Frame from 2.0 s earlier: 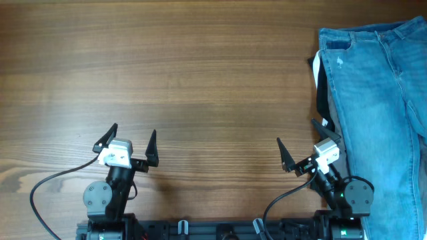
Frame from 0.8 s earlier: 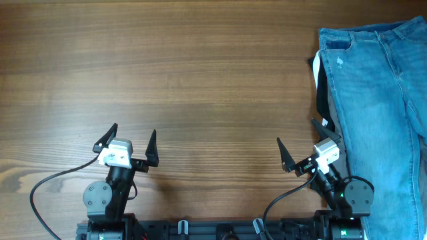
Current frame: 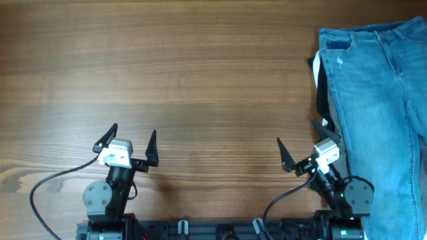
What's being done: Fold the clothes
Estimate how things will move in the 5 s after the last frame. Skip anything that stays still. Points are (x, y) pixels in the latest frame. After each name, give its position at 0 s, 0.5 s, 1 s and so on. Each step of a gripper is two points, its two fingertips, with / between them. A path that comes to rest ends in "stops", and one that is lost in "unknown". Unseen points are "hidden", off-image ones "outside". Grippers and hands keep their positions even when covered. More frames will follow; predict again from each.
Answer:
blue jeans: (382, 124) (382, 124) (382, 124) (382, 124) (382, 124) (382, 124) (390, 121) (270, 140) (239, 145) (232, 144) (196, 137)
robot's left gripper: (117, 125)/(153, 130) (117, 125)/(153, 130) (135, 121)/(167, 137) (122, 91)/(154, 90) (130, 84)/(160, 77) (131, 87)/(160, 80) (126, 78)/(156, 73) (77, 93)/(123, 96) (104, 69)/(141, 59) (153, 97)/(161, 94) (65, 105)/(67, 102)
robot's right gripper: (278, 138)/(311, 120) (278, 138)/(311, 120) (279, 142)/(308, 119) (289, 42)/(312, 42) (321, 21)/(340, 27) (317, 46)/(328, 48) (355, 20)/(355, 20) (139, 92)/(147, 84) (264, 10)/(287, 14) (307, 11)/(329, 21) (304, 23)/(326, 31)

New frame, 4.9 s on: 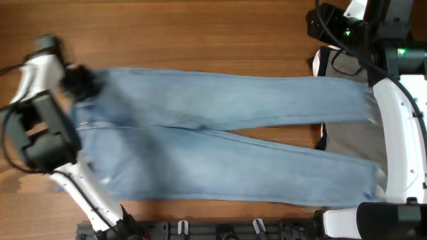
blue jeans: (203, 137) (171, 141) (166, 141) (169, 133) (172, 127) (172, 127) (172, 127) (172, 127) (172, 127) (171, 126) (170, 121)
robot's left gripper: (102, 93)/(104, 90) (57, 102)/(66, 89) (89, 123)/(91, 122) (126, 77)/(127, 75) (69, 100)/(83, 84) (49, 131)/(73, 105) (48, 151)/(67, 127) (34, 192)/(40, 171) (37, 183)/(39, 176) (38, 181)/(38, 180) (39, 173)/(40, 168)
robot's right gripper: (307, 15)/(329, 24) (287, 58)/(301, 62) (252, 84)/(252, 84) (258, 52)/(258, 53) (278, 75)/(279, 75) (289, 74)/(304, 85) (294, 45)/(309, 53) (299, 60)/(318, 72) (294, 89)/(313, 101) (287, 143)/(287, 143) (265, 113)/(266, 114)

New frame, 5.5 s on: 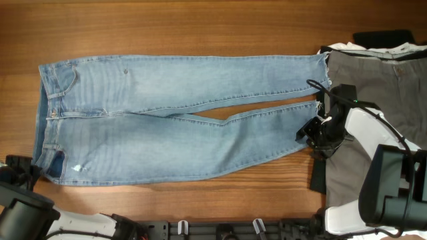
blue jeans: (168, 117) (162, 116) (160, 116) (157, 114) (157, 113) (156, 112) stops
robot's left gripper: (40, 171)/(41, 169) (35, 167)/(35, 167) outside (8, 133)/(8, 133) (20, 131)/(21, 131) (19, 127)/(20, 126) (21, 121)/(21, 120) (18, 141)/(28, 121) (39, 147)/(50, 129) (41, 147)/(53, 126) (40, 149)/(55, 125)
robot's right gripper: (298, 140)/(310, 154) (315, 133)/(316, 133) (328, 104)/(329, 104) (300, 69)/(301, 69) (302, 85)/(302, 85) (285, 61)/(288, 64) (280, 49)/(280, 49) (272, 58)/(283, 65) (237, 72)/(251, 68) (212, 97)/(217, 78) (215, 83)/(215, 83)

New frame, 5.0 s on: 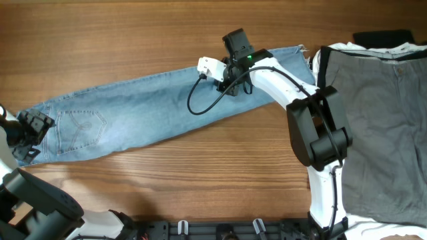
blue jeans: (156, 109) (155, 104) (153, 99) (151, 96) (146, 98) (135, 105) (135, 105) (135, 105) (138, 101) (141, 97) (143, 98)
robot's left gripper: (40, 149)/(55, 125) (40, 149)/(55, 125) (40, 149)/(55, 125) (41, 151)/(57, 127) (56, 159)/(60, 150) (30, 184)/(33, 168) (29, 174)/(38, 147) (31, 162)/(41, 135) (31, 162)/(42, 135) (33, 163)/(44, 136) (43, 157)/(50, 135)
robot's right gripper: (215, 83)/(215, 83) (213, 64)/(213, 64) (207, 50)/(207, 49) (217, 51)/(240, 33) (268, 64)/(289, 67) (260, 46)/(277, 47) (246, 48)/(258, 51) (252, 49)/(252, 49) (276, 35)/(277, 35) (262, 19)/(266, 20) (255, 59)/(273, 64)

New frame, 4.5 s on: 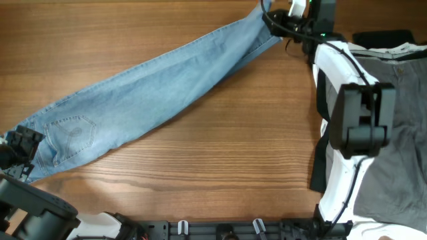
blue jeans: (141, 97) (143, 98) (153, 96) (162, 95) (171, 90) (179, 81) (179, 81) (180, 81) (186, 88) (189, 89) (191, 90)
robot's left gripper: (33, 163)/(44, 136) (43, 157)/(50, 135) (28, 135)/(37, 113) (39, 127)/(50, 106) (39, 127)/(50, 107) (65, 136)/(80, 118) (83, 159)/(99, 141) (85, 157)/(88, 153) (85, 157)/(89, 152) (84, 155)/(90, 148) (81, 156)/(90, 145)
robot's right gripper: (262, 19)/(266, 20) (255, 59)/(273, 64) (163, 119)/(184, 120) (132, 129)/(141, 132) (164, 85)/(169, 88) (182, 96)/(195, 99) (184, 99)/(200, 101) (157, 108)/(176, 105) (179, 124)/(180, 124) (197, 109)/(206, 108) (171, 128)/(183, 122)

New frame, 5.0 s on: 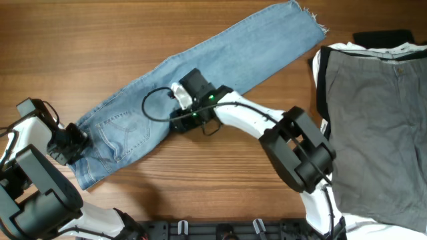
blue jeans: (191, 90) (191, 91) (192, 99) (192, 98) (193, 100) (197, 105) (174, 103) (166, 101) (158, 104) (151, 107) (151, 107)
robot's left gripper: (81, 156)/(90, 145) (80, 157)/(89, 145) (69, 158)/(84, 140) (73, 146)/(73, 146) (65, 154)/(78, 138) (78, 130)/(81, 127) (115, 153)/(115, 153) (41, 129)/(45, 122) (58, 159)/(58, 159) (28, 144)/(36, 131) (43, 137)/(53, 124)
robot's right gripper: (171, 128)/(183, 122) (179, 128)/(179, 128) (191, 139)/(211, 133) (202, 146)/(212, 145) (192, 155)/(193, 155) (211, 102)/(219, 103) (245, 54)/(256, 56) (250, 43)/(269, 45) (281, 34)/(303, 36) (270, 65)/(287, 67) (274, 69)/(275, 69)

